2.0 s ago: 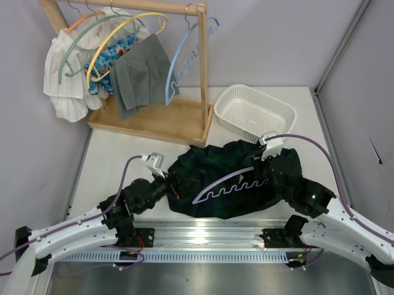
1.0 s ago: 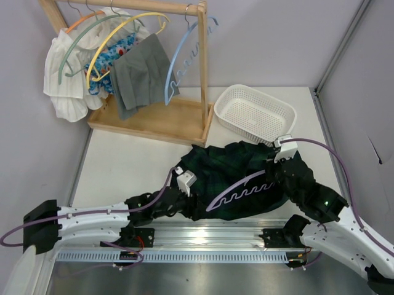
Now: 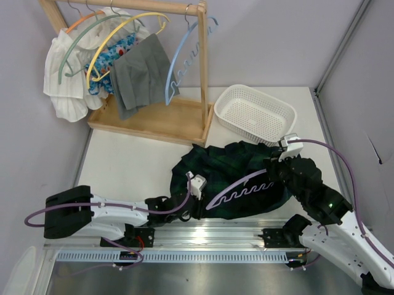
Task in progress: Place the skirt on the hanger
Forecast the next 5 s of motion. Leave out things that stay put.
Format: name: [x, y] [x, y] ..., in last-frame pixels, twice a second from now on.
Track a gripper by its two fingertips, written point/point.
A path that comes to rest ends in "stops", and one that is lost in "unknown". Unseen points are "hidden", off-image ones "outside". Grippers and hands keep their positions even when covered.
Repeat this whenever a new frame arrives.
green plaid skirt: [235, 179] [234, 179] [230, 176] [227, 175] [222, 173] [222, 168] [215, 164] [217, 161] [218, 159] [220, 157] [220, 152]
lilac hanger: [251, 184] [249, 181] [247, 158] [242, 150] [236, 143] [240, 129] [230, 132] [225, 128] [226, 125] stops
robot's left gripper: [207, 204]/[210, 207] [210, 188]/[210, 188] [199, 179]/[199, 179] [193, 170]/[193, 170] [190, 153]/[190, 153] [185, 150]/[185, 150] [187, 140]/[187, 140] [180, 135]/[180, 135] [187, 137]/[187, 137] [188, 134]/[188, 134] [188, 122]/[188, 122]
robot's right gripper: [264, 159]/[266, 159] [262, 155]/[264, 155] [266, 130]/[267, 130] [262, 120]/[264, 120] [255, 110]/[257, 110] [267, 99]/[269, 99] [252, 100]/[254, 100] [245, 98]/[246, 98] [244, 92]/[245, 92] [246, 101]/[247, 101] [247, 115]/[248, 115]

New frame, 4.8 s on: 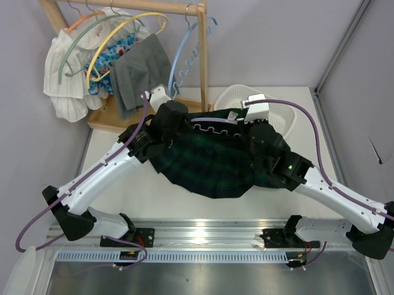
green plaid skirt: [219, 153] [220, 151] [218, 151] [211, 152] [202, 154] [198, 159] [200, 150] [194, 155] [195, 165] [195, 164] [200, 165]
lilac hanger: [227, 127] [226, 122] [223, 120] [219, 124] [212, 122] [211, 124] [213, 115] [212, 119] [214, 125] [216, 125] [218, 125]
robot's left gripper: [188, 123]/[188, 123] [182, 125]/[182, 125] [179, 124]/[179, 124] [183, 120]/[183, 120] [182, 119]/[182, 119] [166, 108]/[185, 104] [154, 105]/[176, 120] [189, 96]/[203, 116] [194, 115]/[203, 131] [201, 123]/[205, 129] [207, 127]/[208, 128]
robot's right gripper: [248, 115]/[249, 114] [260, 99]/[261, 99] [241, 105]/[242, 105] [224, 108]/[225, 108] [215, 105]/[216, 105] [213, 104]/[214, 103] [218, 93]/[219, 92] [210, 102]/[211, 101] [210, 103]/[211, 103] [212, 103]/[213, 102] [215, 105]/[216, 104]

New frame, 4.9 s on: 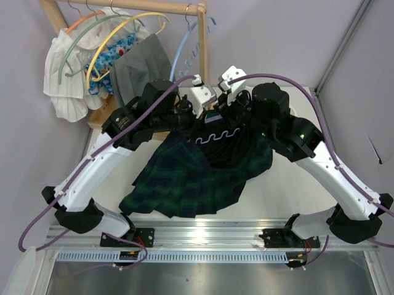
green plaid skirt: [198, 166] [205, 162] [204, 158] [200, 157] [196, 156] [189, 154] [187, 157] [188, 159] [190, 159] [191, 158] [195, 152]
lilac hanger: [219, 126] [218, 123] [212, 120] [203, 117] [197, 117] [192, 115] [195, 115] [199, 117] [201, 117] stops
robot's left gripper: [206, 127]/[207, 128] [206, 124]/[207, 126] [198, 124]/[199, 125] [186, 119]/[188, 120] [179, 120]/[180, 121] [177, 122]/[178, 124] [171, 119]/[173, 121] [179, 126]/[180, 127] [180, 121]/[182, 123] stops
robot's right gripper: [215, 105]/[216, 104] [214, 105]/[227, 96] [248, 95]/[275, 88] [265, 114]/[289, 112] [250, 122]/[269, 111] [253, 106]/[253, 106] [257, 109]/[262, 106] [266, 79]/[283, 73] [236, 113]/[249, 110] [244, 106]/[250, 104] [246, 102]/[246, 102]

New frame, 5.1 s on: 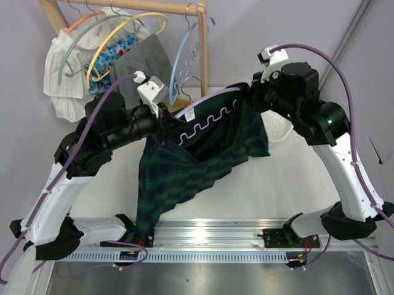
green plaid skirt: [196, 150] [196, 151] [194, 148] [192, 148] [188, 152] [191, 148] [193, 143] [193, 152] [182, 158] [176, 165] [161, 181]
lilac hanger: [203, 114] [203, 114] [199, 113] [199, 111] [198, 112] [198, 111] [200, 110] [197, 112] [191, 117] [182, 123] [164, 141]
robot's left gripper: [183, 120]/[184, 122] [184, 119]/[185, 121] [179, 119]/[181, 120] [182, 116]/[183, 117] [180, 118]/[182, 119] [177, 118]/[179, 119] [178, 119]/[179, 120] [178, 118]/[179, 119] [177, 120]/[178, 121] [160, 126]/[162, 127] [141, 152]/[143, 153]
robot's right gripper: [245, 95]/[245, 95] [243, 93]/[243, 93] [254, 80]/[254, 80] [232, 87]/[232, 87] [258, 84]/[258, 84] [233, 83]/[233, 83] [245, 80]/[245, 80] [227, 90]/[227, 90] [217, 100]/[242, 89] [251, 85]/[278, 83] [219, 81]/[244, 77]

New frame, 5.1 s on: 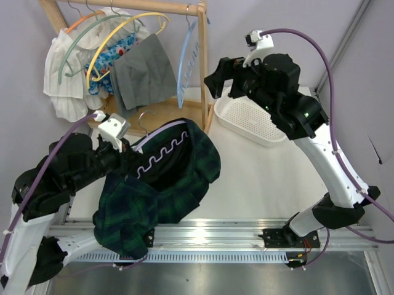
green plaid skirt: [156, 186] [156, 176] [152, 144] [153, 117] [160, 96] [167, 86] [170, 83] [168, 83] stops
lilac hanger: [158, 146] [148, 131] [148, 95] [152, 67] [156, 44] [160, 34] [163, 33] [162, 34] [161, 36] stops
robot's left gripper: [140, 152]/[142, 153] [135, 140]/[137, 141] [138, 100]/[140, 100] [136, 68]/[138, 69] [143, 52]/[145, 52] [152, 44]/[154, 44] [151, 42]/[153, 42] [151, 39]/[156, 40] [107, 26]/[139, 32] [112, 129]/[137, 133] [126, 159]/[147, 160]
robot's right gripper: [206, 78]/[232, 74] [210, 78]/[236, 76] [249, 83]/[274, 86] [263, 94]/[287, 98] [260, 104]/[283, 109] [258, 110]/[280, 116] [257, 110]/[279, 117] [255, 110]/[276, 116] [258, 107]/[280, 113] [269, 128]/[291, 132] [268, 148]/[287, 154]

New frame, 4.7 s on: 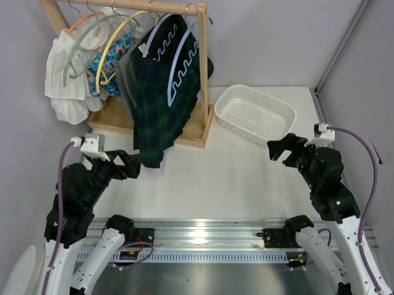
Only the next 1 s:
robot's left gripper: [120, 151]/[142, 153] [127, 156]/[148, 157] [130, 154]/[151, 155]
robot's right gripper: [269, 141]/[290, 145] [269, 144]/[288, 151] [274, 135]/[293, 143]

